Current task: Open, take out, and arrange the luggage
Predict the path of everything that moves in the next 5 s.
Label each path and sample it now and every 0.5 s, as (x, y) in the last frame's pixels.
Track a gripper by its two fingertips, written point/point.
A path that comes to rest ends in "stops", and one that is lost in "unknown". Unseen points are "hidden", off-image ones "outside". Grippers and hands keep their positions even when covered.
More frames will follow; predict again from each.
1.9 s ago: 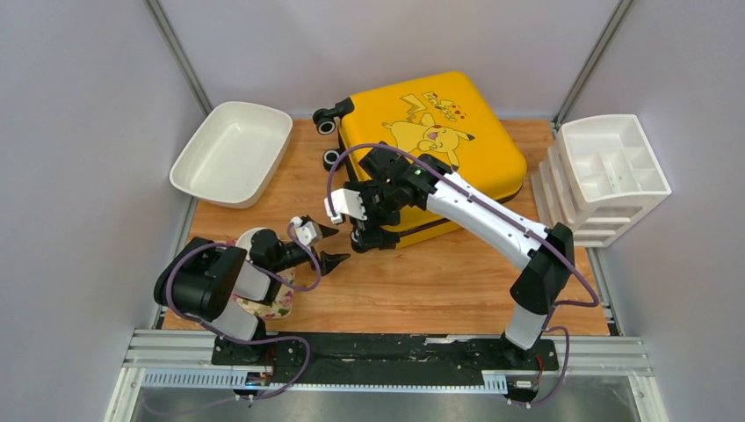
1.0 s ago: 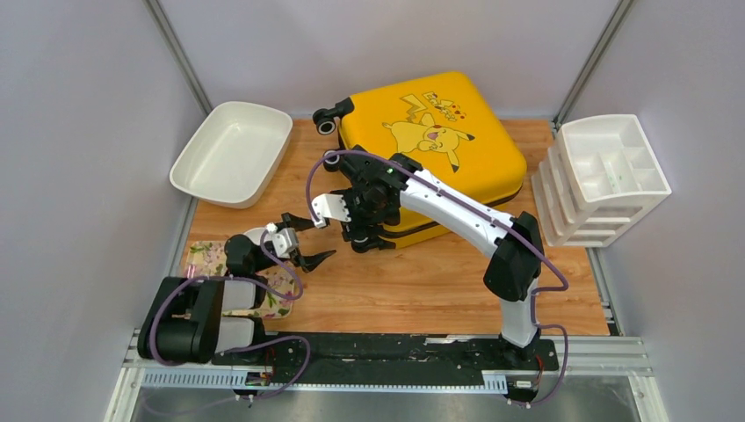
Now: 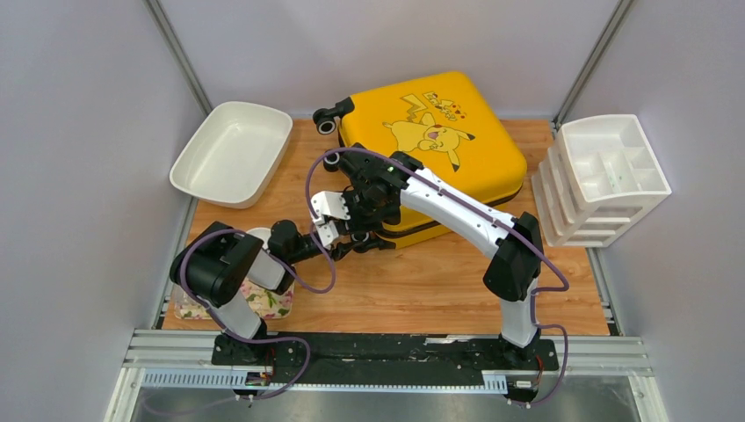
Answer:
robot's left gripper: (357, 225)/(363, 241) (364, 223)/(370, 238) (366, 221)/(371, 231) (359, 225)/(367, 240) (357, 226)/(366, 242) (364, 222)/(371, 235) (368, 223)/(373, 232) (362, 218)/(368, 226) (364, 222)/(369, 228) (367, 226)/(367, 226) (346, 235)/(350, 243)

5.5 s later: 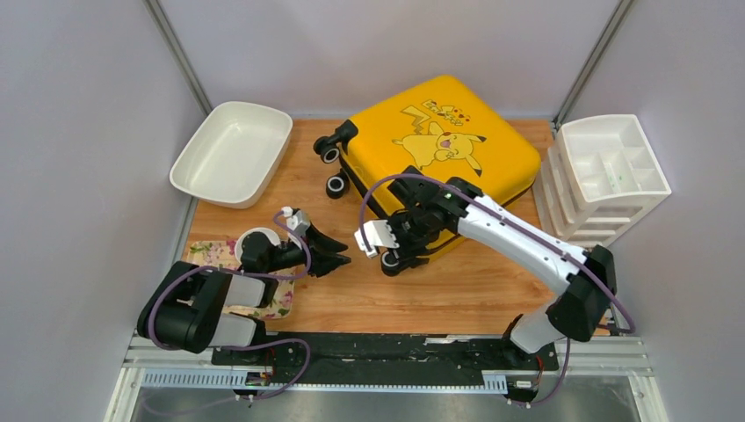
robot's left gripper: (348, 247)/(351, 259) (388, 250)/(390, 259) (397, 252)/(400, 259) (408, 251)/(412, 258) (411, 252)/(412, 256) (411, 260)/(411, 260) (397, 250)/(397, 250) (377, 243)/(377, 243) (392, 250)/(397, 264) (404, 249)/(411, 263) (405, 249)/(410, 258)

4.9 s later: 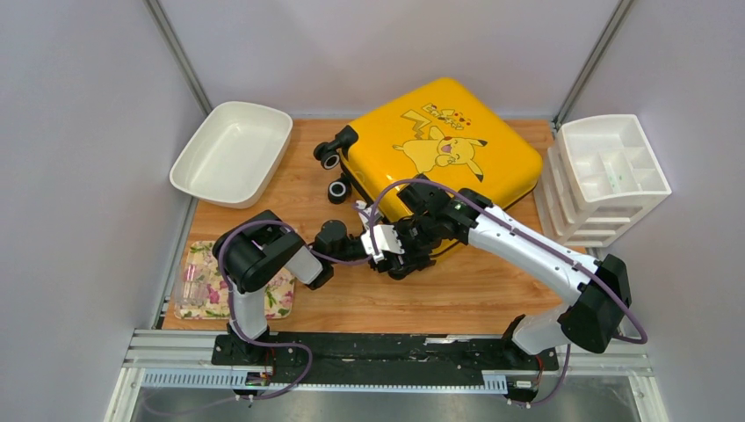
robot's left gripper: (405, 249)/(410, 259) (407, 249)/(412, 257) (407, 250)/(407, 250) (373, 220)/(373, 220) (351, 194)/(351, 194) (335, 171)/(335, 171) (349, 149)/(349, 149) (348, 132)/(355, 143) (292, 109)/(312, 119) (321, 134)/(336, 151) (335, 160)/(349, 178)
robot's right gripper: (402, 262)/(395, 244) (402, 262)/(395, 243) (402, 261)/(395, 243) (397, 258)/(390, 240) (406, 264)/(399, 245) (423, 273)/(415, 252) (427, 275)/(419, 254) (432, 281)/(423, 256) (438, 271)/(449, 231) (487, 225)/(513, 226) (499, 237)/(521, 241)

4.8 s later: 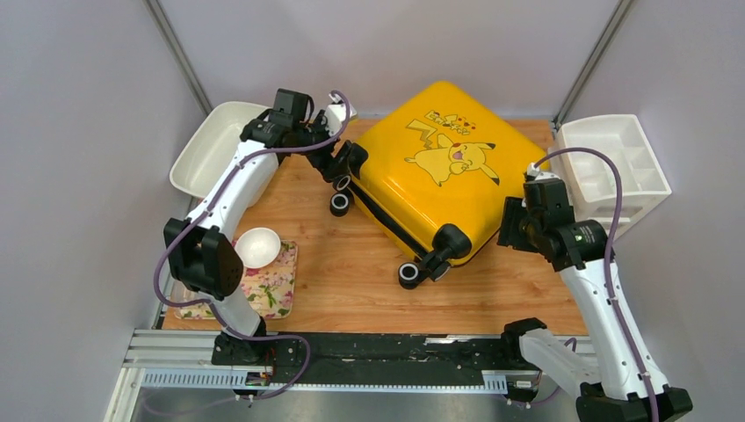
yellow Pikachu suitcase: (442, 175) (436, 174) (412, 166) (390, 155) (390, 155) (392, 156) (396, 156) (400, 157) stops
robot's left gripper: (335, 152)/(349, 172) (343, 168)/(345, 170) (322, 180)/(328, 184) (316, 198)/(339, 203) (296, 199)/(321, 202) (270, 184)/(291, 185) (340, 220)/(348, 227) (307, 198)/(317, 204) (301, 192)/(311, 196) (333, 218)/(340, 223) (326, 221)/(336, 228)
robot's right gripper: (501, 236)/(522, 239) (499, 237)/(513, 239) (487, 199)/(493, 199) (469, 145)/(497, 141) (442, 202)/(475, 188) (459, 206)/(474, 201) (488, 191)/(504, 185) (488, 187)/(503, 181) (480, 194)/(514, 179) (415, 223)/(440, 201) (462, 175)/(496, 161)

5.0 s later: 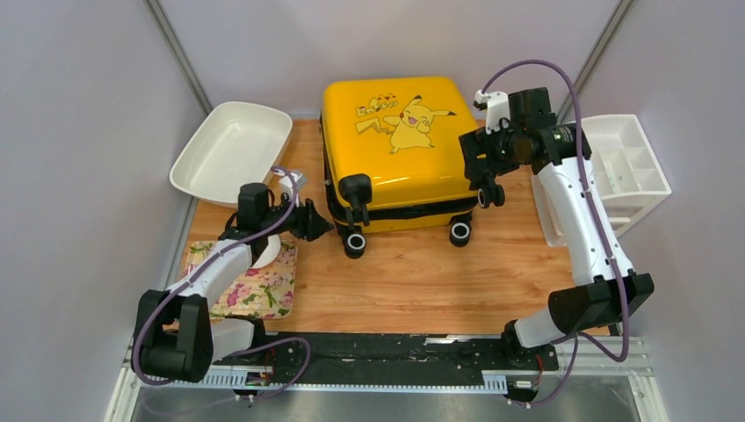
yellow Pikachu suitcase: (403, 159) (403, 159) (403, 159) (403, 159) (403, 159) (403, 159) (406, 159) (403, 158) (393, 157) (388, 155) (383, 154)
robot's left gripper: (323, 220)/(334, 226) (309, 190)/(320, 199) (318, 181)/(324, 188) (322, 177)/(322, 177) (307, 156)/(318, 160) (305, 160)/(313, 162) (329, 143)/(335, 145) (325, 121)/(344, 127) (266, 149)/(290, 146) (272, 183)/(291, 177) (289, 188)/(306, 183)
robot's right gripper: (465, 175)/(499, 162) (478, 208)/(507, 193) (478, 211)/(501, 200) (487, 210)/(501, 204) (487, 186)/(509, 177) (497, 153)/(513, 149) (483, 196)/(496, 194) (459, 240)/(471, 226) (387, 242)/(396, 223) (453, 155)/(477, 142) (470, 127)/(490, 127)

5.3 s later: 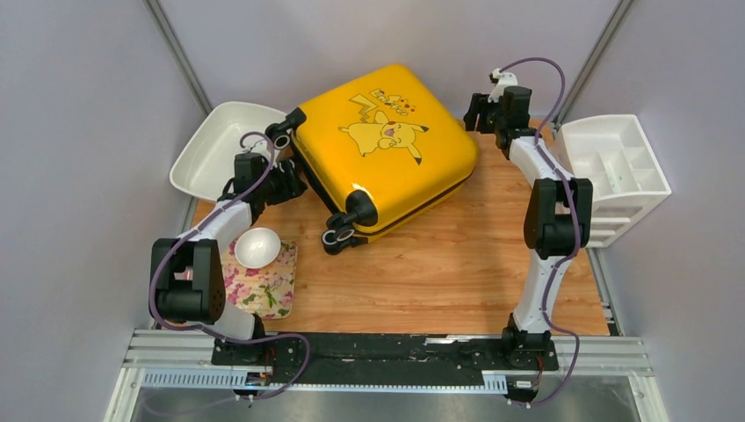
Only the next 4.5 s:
yellow Pikachu suitcase: (380, 153) (382, 158) (391, 166) stops
robot's left gripper: (289, 192)/(306, 185) (298, 189)/(316, 186) (310, 173)/(327, 174) (288, 145)/(306, 148) (290, 196)/(299, 223) (302, 205)/(305, 231) (298, 201)/(303, 231) (296, 188)/(302, 217) (304, 197)/(308, 223) (307, 195)/(310, 219)
robot's right gripper: (465, 119)/(483, 119) (456, 155)/(468, 154) (469, 207)/(485, 207) (476, 204)/(500, 202) (456, 234)/(472, 213) (438, 280)/(444, 253) (435, 282)/(440, 255) stops

